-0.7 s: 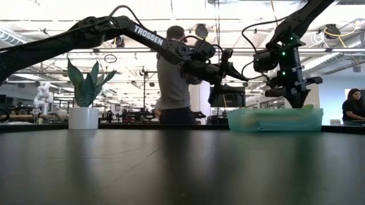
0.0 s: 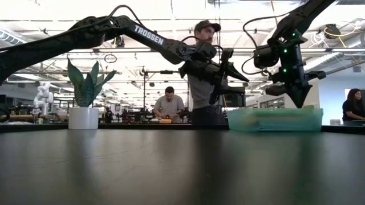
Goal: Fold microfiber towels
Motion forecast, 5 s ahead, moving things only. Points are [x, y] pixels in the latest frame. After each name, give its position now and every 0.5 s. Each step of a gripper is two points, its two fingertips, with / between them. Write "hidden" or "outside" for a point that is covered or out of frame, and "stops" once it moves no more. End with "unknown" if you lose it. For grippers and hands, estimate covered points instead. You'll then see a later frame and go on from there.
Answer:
left gripper: [249, 81]/[245, 92] [248, 80]/[244, 91] [244, 75]/[240, 86] [231, 70]/[227, 80] [225, 68]/[220, 77] [224, 67]/[220, 77] [218, 50]/[214, 60] [208, 26]/[206, 36] outside [115, 26]/[113, 30] [105, 45]/[103, 49]
right gripper: [299, 109]/[301, 109] [302, 114]/[304, 114] [270, 107]/[272, 107] [247, 110]/[249, 111] [247, 115]/[249, 115] [247, 111]/[249, 111] [242, 85]/[244, 86] [234, 50]/[237, 51] outside [250, 50]/[252, 53] [258, 65]/[260, 68]

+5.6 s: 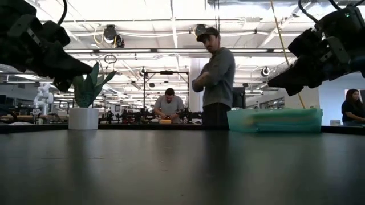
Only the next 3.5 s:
left gripper: [93, 68]/[91, 72] [87, 55]/[85, 59] [83, 49]/[82, 53] stops
right gripper: [266, 83]/[269, 85] [271, 74]/[273, 77] [274, 72]/[276, 74] [274, 76]/[276, 79] stops

